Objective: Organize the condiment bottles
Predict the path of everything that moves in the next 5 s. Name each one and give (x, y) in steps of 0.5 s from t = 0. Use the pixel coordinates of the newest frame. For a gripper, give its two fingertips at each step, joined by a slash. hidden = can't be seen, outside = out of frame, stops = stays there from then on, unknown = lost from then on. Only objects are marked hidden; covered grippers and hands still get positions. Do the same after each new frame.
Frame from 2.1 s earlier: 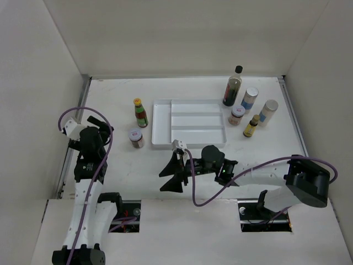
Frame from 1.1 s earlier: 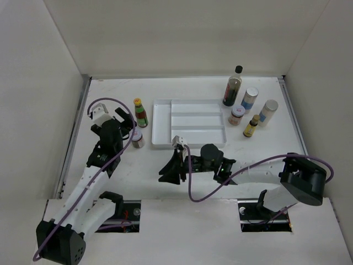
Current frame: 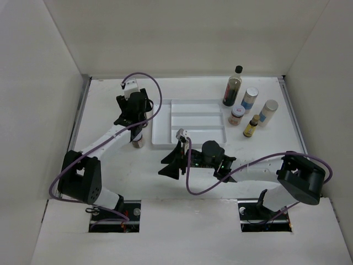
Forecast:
red sauce bottle with yellow cap: hidden (141, 114) hidden (159, 97) (162, 101) stops
robot's left gripper: (130, 105)/(142, 101) (136, 98)/(141, 97) (133, 89)/(138, 88) (150, 76)/(155, 75) (158, 86)/(163, 85) (154, 83)/(167, 81) (121, 106)/(138, 99) (126, 135)/(142, 130) (128, 135)/(139, 131) (150, 116)/(161, 113) (154, 123)/(164, 121)
robot's right gripper: (159, 171)/(161, 161) (159, 171)/(161, 161) (160, 165)/(164, 155) (174, 141)/(181, 137) (175, 140)/(182, 136) (175, 140)/(182, 136) (175, 140)/(182, 136) (174, 142)/(183, 136) (173, 143)/(182, 137) (177, 139)/(180, 138) (178, 138)/(181, 136)

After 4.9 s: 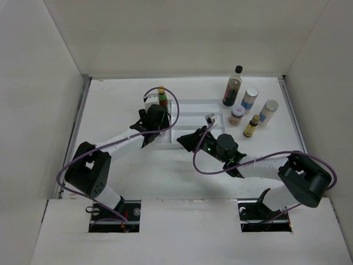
tall dark bottle with black cap: (232, 88) (232, 88) (232, 88) (232, 88) (233, 87) (232, 86) (196, 87) (182, 90) (181, 96) stops
robot's left gripper: (153, 122)/(164, 120) (153, 120)/(169, 118) (128, 133)/(144, 125) (128, 139)/(142, 130) (126, 139)/(140, 129) (128, 138)/(141, 129) stops
robot's right gripper: (178, 138)/(181, 137) (179, 135)/(185, 133) (189, 120)/(192, 119) (230, 73)/(249, 78) (231, 73)/(244, 76) (234, 68)/(241, 69) (189, 67)/(197, 66) (180, 74)/(187, 73) (175, 82)/(188, 80) (210, 75)/(228, 77) (243, 83)/(261, 88)

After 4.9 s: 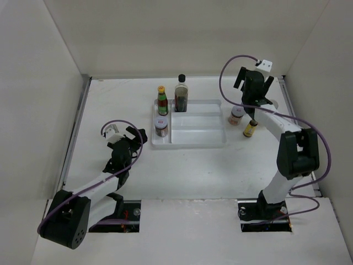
white shaker with blue label: hidden hidden (238, 98) (203, 95) (198, 99) stops
white shaker with blue label: (268, 113) (268, 113) (268, 113) (268, 113) (268, 113) hidden hidden hidden (231, 86) (223, 92) (213, 94)
robot's right gripper: (242, 79)/(261, 85) (247, 86)/(264, 92) (246, 89)/(258, 92) (202, 83)/(215, 84) (196, 90)/(210, 90) (216, 80)/(233, 83) (272, 93)/(289, 105) (266, 102)/(278, 109) (260, 86)/(272, 92) (218, 85)/(231, 87) (212, 91)/(225, 93)

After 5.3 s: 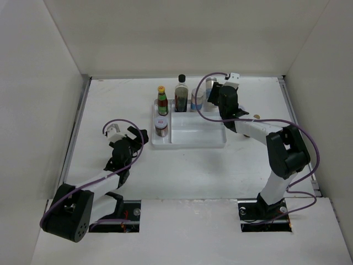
white shaker with blue label: (211, 91) (208, 85) (208, 81) stops
small yellow bottle: (251, 126) (251, 126) (251, 126) (251, 126) (251, 126) hidden (211, 112) (181, 112) stops
robot's right gripper: (212, 91)/(224, 93) (215, 90)/(226, 93) (218, 83)/(229, 86) (236, 94)/(252, 99) (250, 107)/(266, 114) (253, 114)/(259, 117) (207, 98)/(213, 99) (179, 103)/(186, 102) (179, 104)/(195, 102) (232, 94)/(250, 100) (231, 105)/(245, 110)

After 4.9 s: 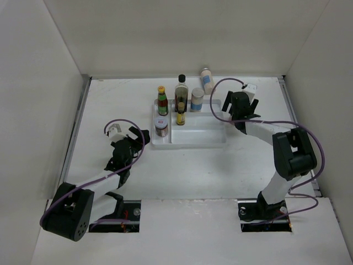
short jar with white lid: (237, 115) hidden (239, 116) (239, 116) hidden hidden (240, 116) (245, 115) hidden hidden (222, 115)
robot's right gripper: (229, 104)/(246, 109) (232, 108)/(245, 112) (194, 100)/(203, 101) (233, 102)/(245, 106) (232, 110)/(247, 116) (232, 116)/(249, 122) (236, 110)/(251, 119) (240, 111)/(256, 118) (241, 116)/(255, 121) (242, 116)/(254, 121) (223, 109)/(234, 115)

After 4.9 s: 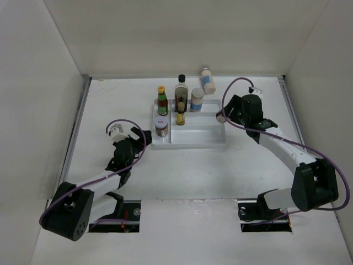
white shaker with blue label: (207, 81) (207, 81) (207, 81) (207, 81) (207, 81) (207, 81) (207, 81) (207, 81) (213, 85) (239, 94) (244, 116)
short jar with white lid: (224, 114) (198, 119) hidden (197, 116) stops
robot's right gripper: (224, 109)/(235, 114) (195, 114)/(207, 117) (193, 112)/(206, 112) (191, 114)/(207, 114) (206, 85)/(225, 88) (209, 80)/(222, 82) (206, 82)/(219, 84) (204, 86)/(215, 87) (208, 89)/(217, 91) (240, 94)/(249, 99) (236, 115)/(252, 121)

